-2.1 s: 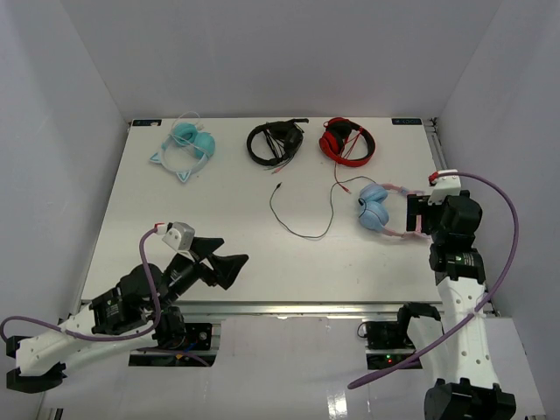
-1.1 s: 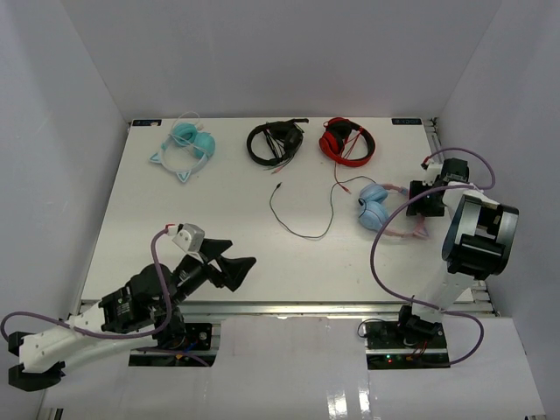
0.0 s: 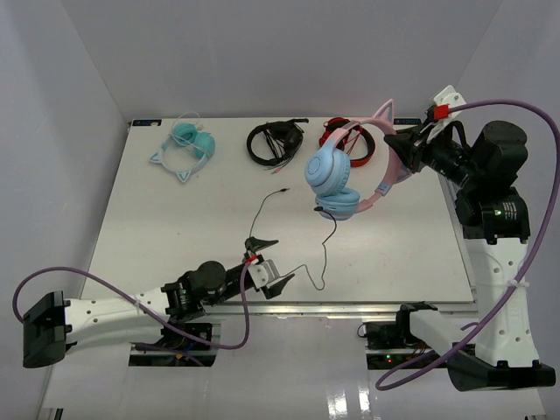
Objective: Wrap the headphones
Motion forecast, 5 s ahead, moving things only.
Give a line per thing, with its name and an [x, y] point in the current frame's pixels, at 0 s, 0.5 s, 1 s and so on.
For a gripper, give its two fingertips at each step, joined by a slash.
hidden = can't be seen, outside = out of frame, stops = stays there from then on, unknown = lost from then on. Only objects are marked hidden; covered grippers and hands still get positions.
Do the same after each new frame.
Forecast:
pink and blue cat-ear headphones: [353, 166] [353, 162] [353, 161] [361, 146] [354, 162] [346, 212] [336, 223] [336, 211] [343, 163] [346, 154] [341, 168]
thin black headphone cable: [296, 244] [292, 234] [295, 233] [303, 225] [318, 228] [325, 241] [315, 227] [303, 212] [303, 196] [305, 194] [305, 205]
robot's left gripper: [279, 241]/[294, 272] [296, 245]/[302, 278] [295, 247]/[298, 277] [299, 252]/[299, 252] [323, 267]/[323, 267] [323, 229]/[323, 229] [298, 207]/[298, 207] [267, 211]/[267, 211] [286, 220]/[286, 220] [319, 223]/[319, 223] [320, 222]/[323, 226]
robot's right gripper: [386, 134]/[388, 132] [384, 131]/[386, 129] [383, 132]/[385, 131] [392, 131]/[394, 130] [400, 153]/[402, 153] [368, 190]/[370, 189] [356, 194]/[357, 193] [354, 185]/[356, 183] [365, 157]/[366, 156] [389, 145]/[391, 145] [383, 157]/[386, 157]

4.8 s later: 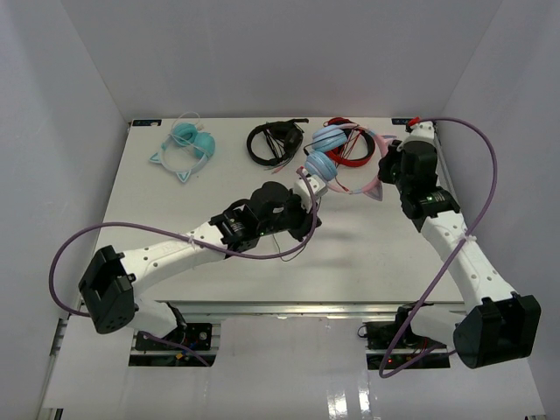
pink and blue cat-ear headphones: [347, 159] [335, 178] [326, 212] [329, 211] [333, 207] [333, 207] [334, 207] [333, 196] [329, 178] [326, 229] [321, 238]
thin black headphone cable: [307, 197] [302, 214] [282, 243] [287, 239] [291, 234] [291, 227] [295, 225] [301, 217] [309, 202] [306, 232] [297, 247]
robot's left gripper: [320, 222]/[321, 223] [320, 217]/[322, 219] [309, 196]/[311, 199] [277, 198]/[290, 214] [269, 264]/[282, 280] [277, 271]/[287, 288] [288, 274]/[288, 274] [307, 255]/[307, 255] [329, 245]/[329, 245] [299, 193]/[299, 193] [296, 198]/[296, 198]
robot's right gripper: [383, 161]/[385, 161] [371, 171]/[374, 170] [346, 190]/[348, 188] [345, 198]/[347, 197] [359, 192]/[361, 191] [360, 193]/[362, 192] [361, 195]/[363, 194] [362, 181]/[364, 180] [361, 176]/[364, 175] [345, 209]/[347, 208] [336, 213]/[337, 211]

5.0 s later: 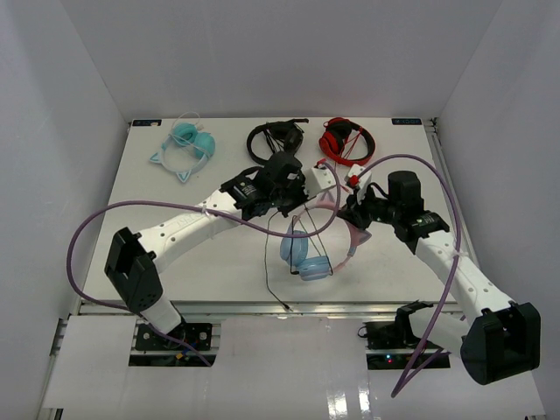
pink and blue cat-ear headphones: [321, 239] [326, 225] [326, 213] [325, 212] [326, 193] [331, 174] [324, 203] [317, 227] [312, 239] stops
thin black headphone cable: [297, 248] [310, 228] [311, 220] [311, 217] [309, 209] [320, 195] [317, 211] [314, 228] [314, 241] [326, 250] [328, 252]
robot's left gripper: [296, 198]/[296, 198] [281, 186]/[293, 198] [267, 205]/[285, 219] [278, 237]/[293, 249] [300, 263]/[300, 263] [323, 252]/[323, 252] [322, 237]/[322, 237] [314, 223]/[314, 225] [312, 218]/[313, 231] [313, 201]/[322, 229] [268, 212]/[293, 233]
robot's right gripper: [336, 213]/[337, 211] [339, 198]/[340, 196] [340, 189]/[342, 188] [340, 190]/[341, 188] [348, 184]/[350, 183] [363, 177]/[366, 177] [358, 197]/[361, 197] [340, 213]/[342, 213] [332, 224]/[334, 223] [328, 227]/[334, 223] [335, 221]/[356, 210]

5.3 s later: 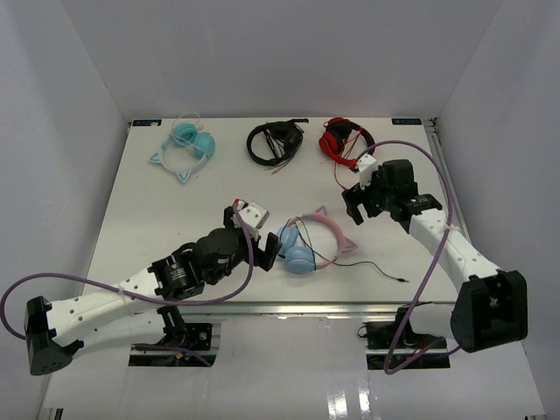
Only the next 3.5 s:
thin black headphone cable: [329, 253] [329, 253] [324, 248] [312, 241] [305, 244] stops
robot's left gripper: [254, 225]/[281, 243] [245, 235]/[270, 252] [229, 239]/[254, 256] stops
robot's right gripper: [347, 212]/[368, 196] [368, 278]/[372, 254] [374, 262]/[374, 261] [353, 224]/[352, 224] [317, 243]/[316, 243] [308, 249]/[307, 248] [322, 244]/[316, 228] [341, 225]/[351, 198]

